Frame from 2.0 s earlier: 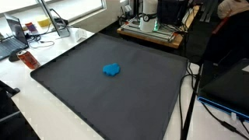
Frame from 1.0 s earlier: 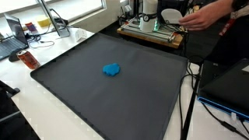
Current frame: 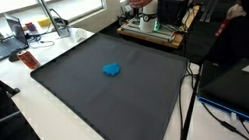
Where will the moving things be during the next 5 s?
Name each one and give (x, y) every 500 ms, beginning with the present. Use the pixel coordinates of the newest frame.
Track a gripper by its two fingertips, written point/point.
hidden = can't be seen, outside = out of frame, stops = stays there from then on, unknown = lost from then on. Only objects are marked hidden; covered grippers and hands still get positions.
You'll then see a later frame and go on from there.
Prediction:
white dough scraper: hidden hidden hidden hidden hidden hidden hidden hidden hidden (125, 3) (120, 21)
gripper: outside outside outside outside outside outside outside outside outside outside (118, 16)/(118, 15)

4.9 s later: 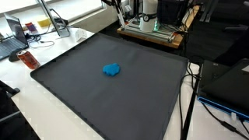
white dough scraper: (121, 19) (115, 39) (112, 47) (109, 54) (107, 60) (110, 61) (112, 61) (113, 59) (105, 61) stops
gripper: (118, 13)/(119, 12) (114, 33)/(115, 33) (109, 48)/(109, 48) (106, 55)/(107, 55) (106, 55)/(107, 55) (109, 57)/(109, 57) (113, 57)/(114, 57) (115, 55)/(115, 55) (109, 56)/(109, 56) (107, 55)/(107, 55) (108, 58)/(108, 58)

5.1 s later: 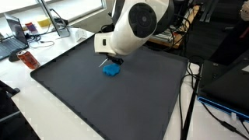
white dough scraper: (104, 61) (99, 65) (95, 72) (95, 72) (98, 65) (100, 62) (103, 61) (107, 60) (112, 58) (118, 60) (121, 63)
gripper: (107, 58)/(108, 58) (103, 61)/(103, 61) (99, 68)/(100, 68) (97, 68)/(98, 69) (98, 60)/(98, 60) (100, 58)/(100, 58) (101, 58)/(102, 58) (105, 54)/(106, 54) (110, 53)/(111, 53) (117, 57)/(117, 57) (119, 60)/(119, 60)

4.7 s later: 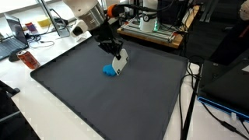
white dough scraper: (120, 62) (122, 64) (122, 62) (122, 59) (119, 60) (114, 62) (110, 62) (108, 60) (111, 57) stops
gripper: (118, 58)/(119, 58) (120, 61)/(120, 61) (120, 59)/(121, 59) (120, 56)/(121, 56) (115, 58)/(116, 58) (111, 61)/(111, 60) (107, 59)/(107, 59) (105, 58)/(105, 58) (109, 54)/(109, 54) (109, 53)/(109, 53) (110, 53)/(111, 53)

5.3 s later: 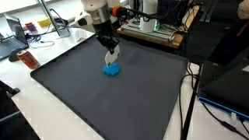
white dough scraper: (112, 56) (111, 56) (109, 56) (108, 55) (107, 54) (107, 55) (109, 57) (110, 59) (111, 60) (111, 62) (110, 64)
gripper: (111, 53)/(112, 53) (109, 54)/(110, 54) (108, 53)/(109, 54) (106, 52)/(107, 52) (104, 51)/(104, 51) (105, 51)/(105, 51) (107, 53)/(107, 53) (109, 56)/(109, 56) (109, 57)/(109, 57) (109, 59)/(109, 59) (108, 61)/(108, 61)

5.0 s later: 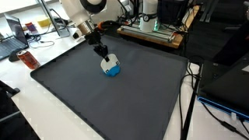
white dough scraper: (110, 64) (108, 66) (106, 69) (106, 69) (106, 70) (107, 68) (111, 64) (115, 59) (113, 51) (111, 47) (108, 45)
gripper: (108, 61)/(108, 61) (106, 63)/(106, 63) (103, 66)/(103, 66) (102, 67)/(103, 67) (103, 67)/(103, 67) (105, 65)/(105, 65) (108, 62)/(109, 62) (113, 57)/(113, 57) (112, 48)/(113, 49) (105, 38)/(106, 38) (102, 36)/(102, 36)

